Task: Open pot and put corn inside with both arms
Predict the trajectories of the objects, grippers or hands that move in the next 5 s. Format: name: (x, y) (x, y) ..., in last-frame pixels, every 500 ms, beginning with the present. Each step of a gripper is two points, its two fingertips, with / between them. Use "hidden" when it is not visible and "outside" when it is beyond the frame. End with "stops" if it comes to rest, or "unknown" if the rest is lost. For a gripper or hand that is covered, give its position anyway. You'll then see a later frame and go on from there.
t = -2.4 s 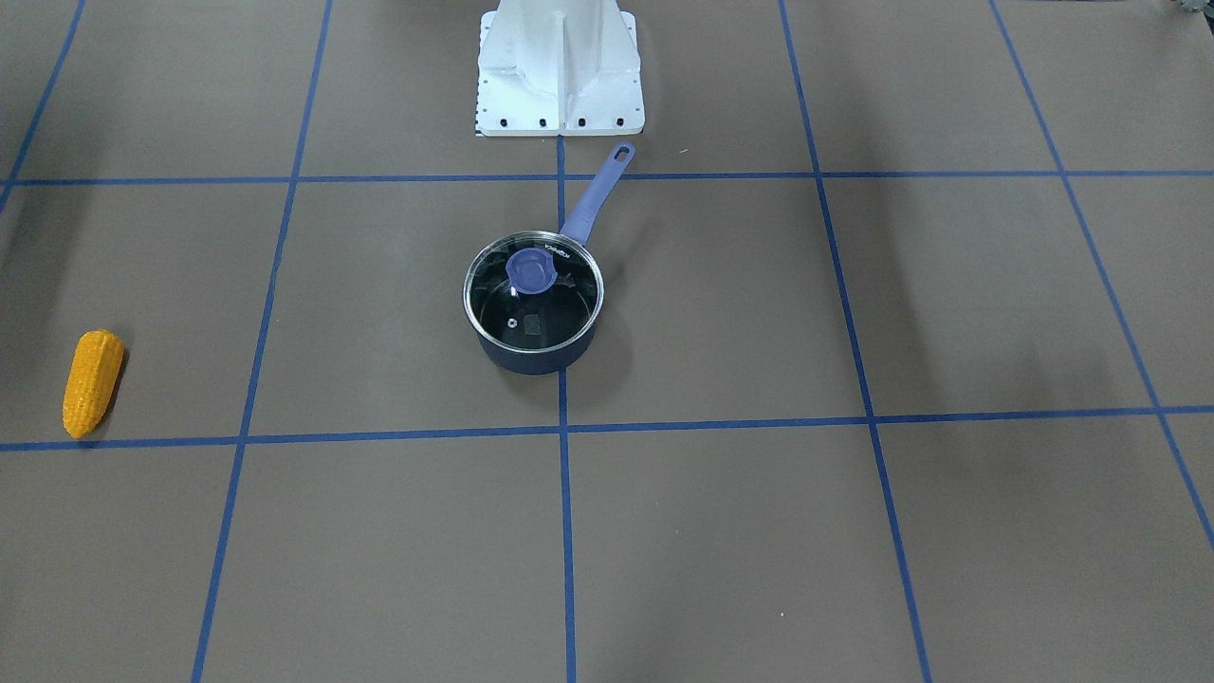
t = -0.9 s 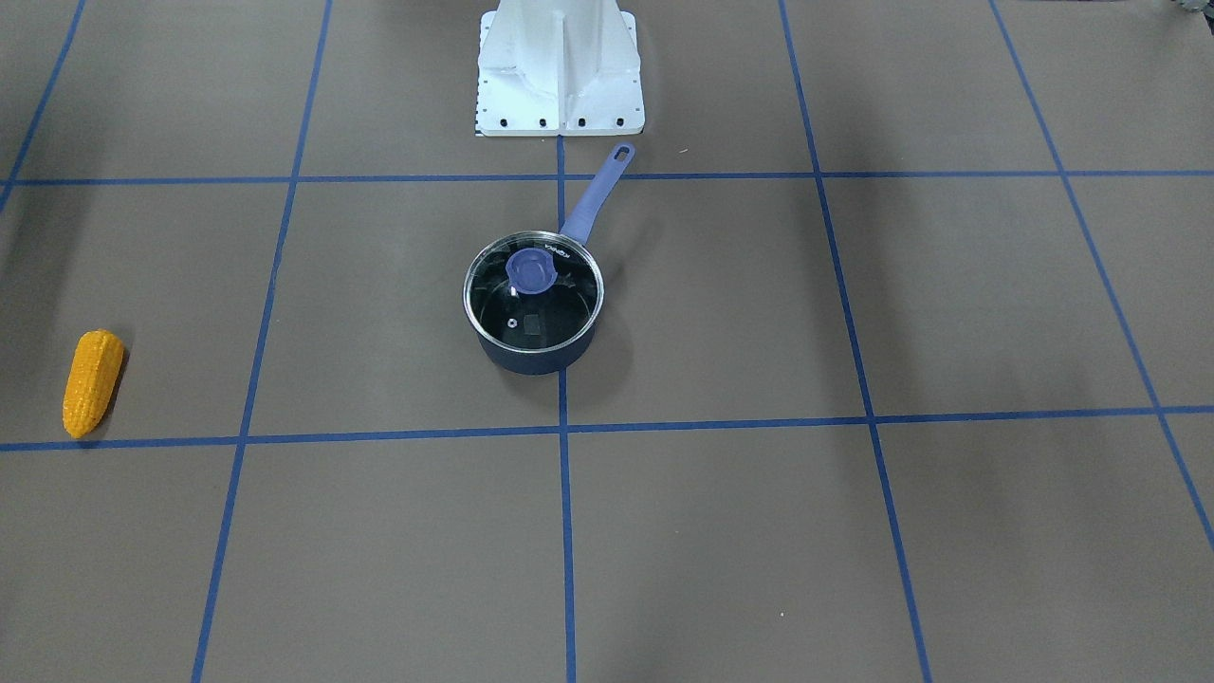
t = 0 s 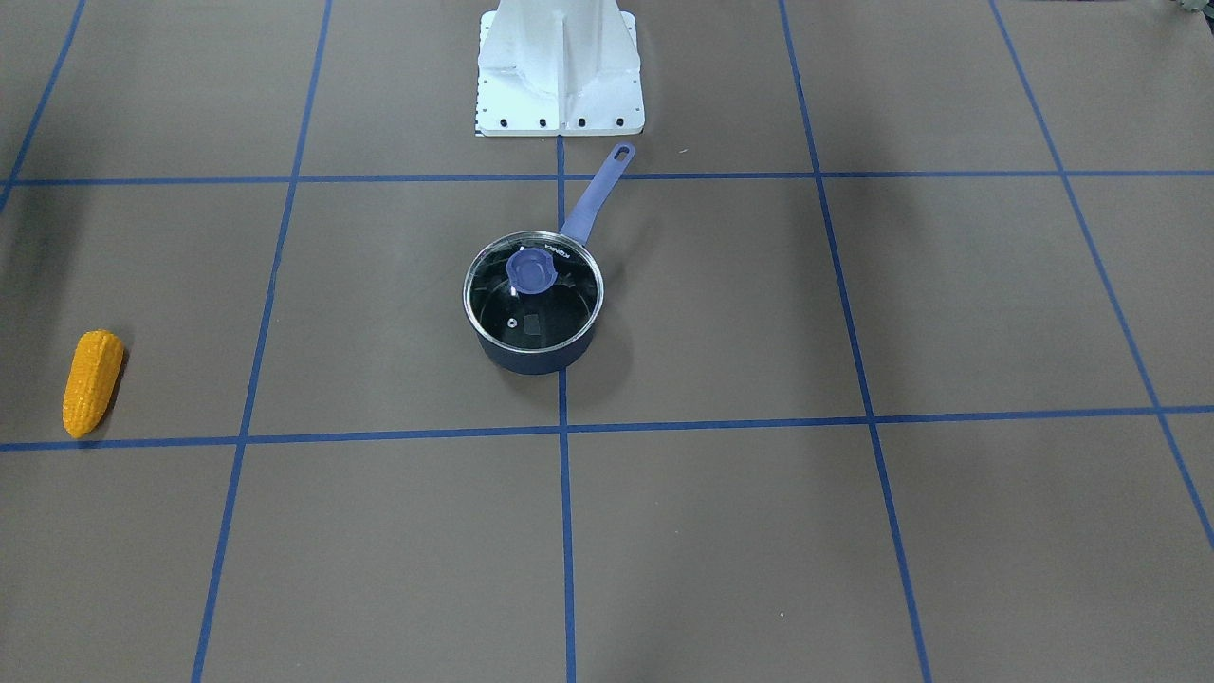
robot's left gripper: outside outside (1160, 315)/(1079, 278) (931, 344)/(850, 315) (696, 316)/(616, 300) (569, 297)/(490, 301) (574, 289)/(499, 300) (559, 272)/(487, 282) (552, 270)/(484, 279) (562, 266)/(494, 274) (568, 265)/(499, 272)
robot's right gripper: outside outside (52, 393)/outside (161, 399)/(70, 424) (173, 400)/(84, 423) (179, 399)/(90, 422) stops

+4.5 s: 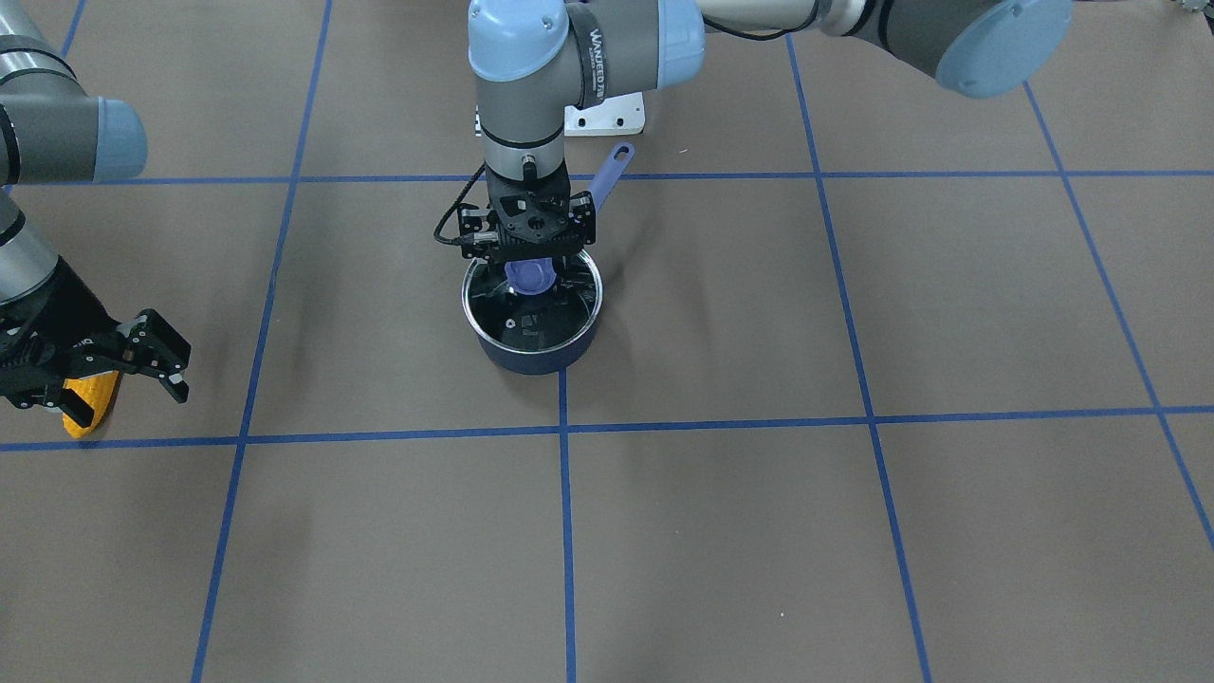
glass lid with blue knob: (533, 288) (533, 288) (532, 288) (531, 288) (529, 288) (565, 254) (689, 252) (814, 259) (884, 271) (897, 285) (910, 299)
robot's left gripper: (561, 267)/(492, 274) (568, 265)/(500, 273) (565, 264)/(498, 271) (551, 269)/(505, 273) (548, 265)/(502, 267) (579, 231)/(531, 229) (718, 220)/(670, 210) (840, 247)/(797, 232) (930, 261)/(888, 244) (949, 287)/(910, 269) (958, 295)/(906, 272)

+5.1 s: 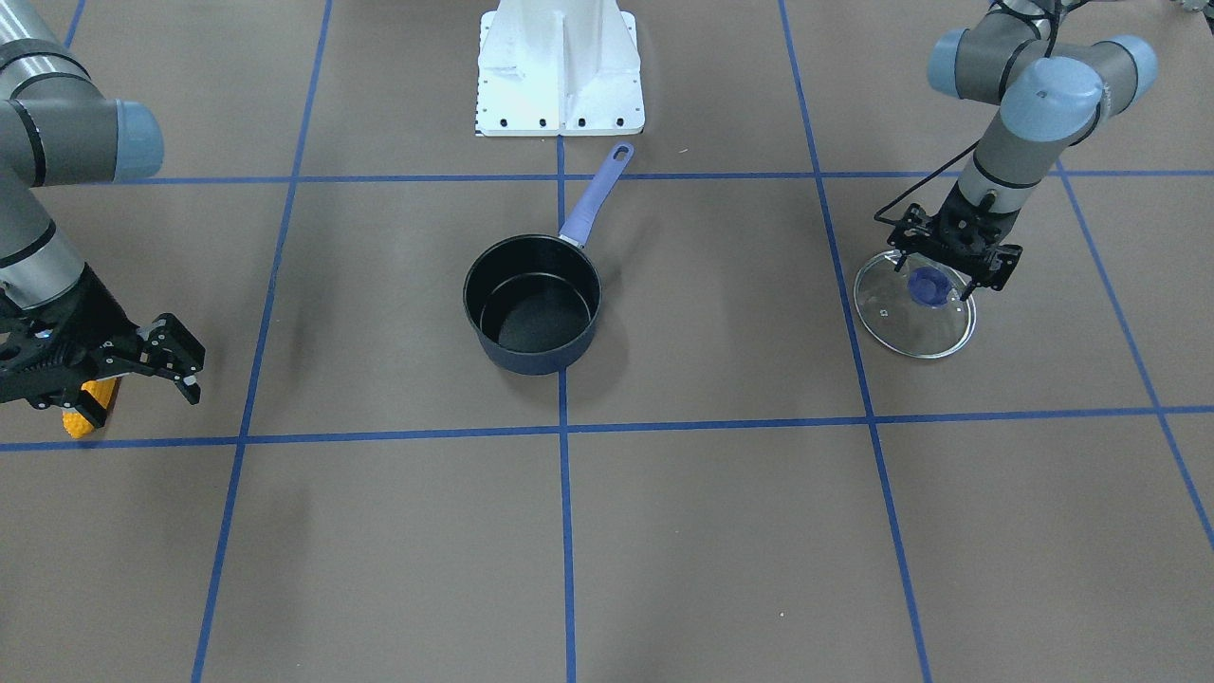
yellow corn cob: (93, 383) (93, 383) (93, 383) (93, 383) (93, 383) (93, 383) (135, 379) (208, 372) (281, 365) (362, 348) (445, 330)
robot's left gripper: (963, 297)/(903, 270) (1021, 300)/(955, 270) outside/(1137, 260) outside outside outside outside outside outside outside outside
robot's right gripper: (195, 399)/(107, 421) (171, 400)/(82, 424) (50, 398)/outside outside (62, 385)/outside (117, 380)/(40, 390) (123, 379)/(76, 387) (139, 386)/(110, 394) (283, 365)/(253, 376) (454, 313)/(425, 319) (545, 292)/(518, 292)

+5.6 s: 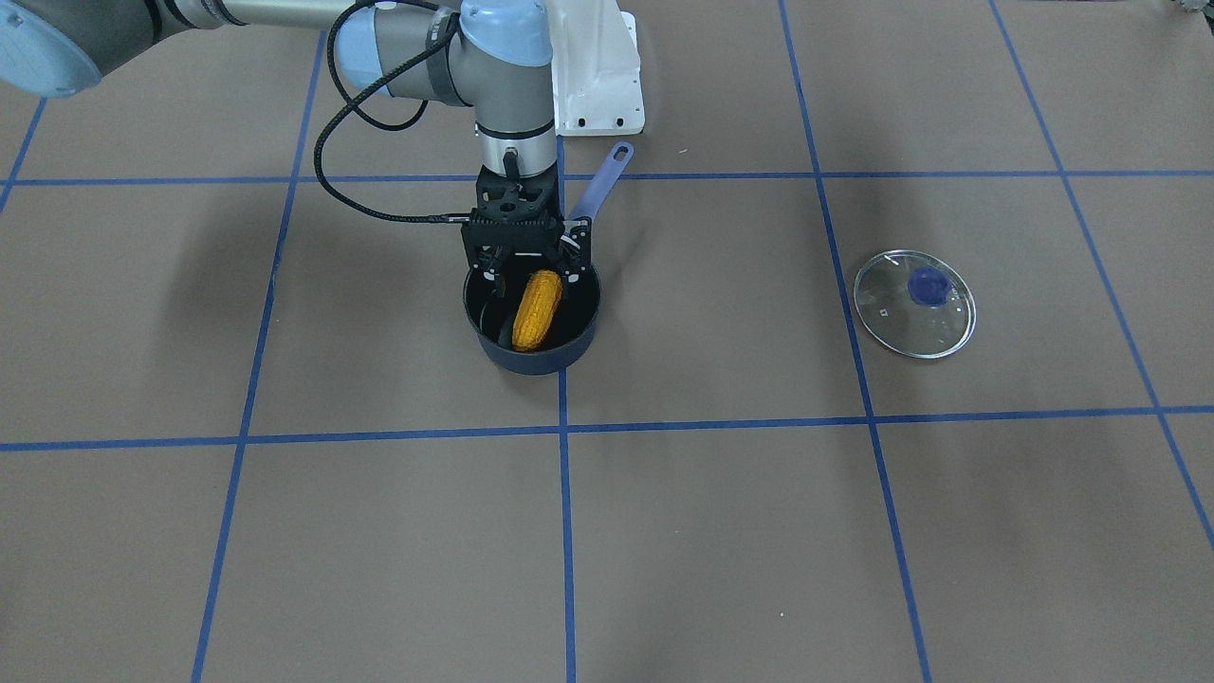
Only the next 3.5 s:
robot's right gripper: (560, 300)/(505, 298) (508, 322)/(432, 323) (271, 380)/(178, 400) outside outside outside stops

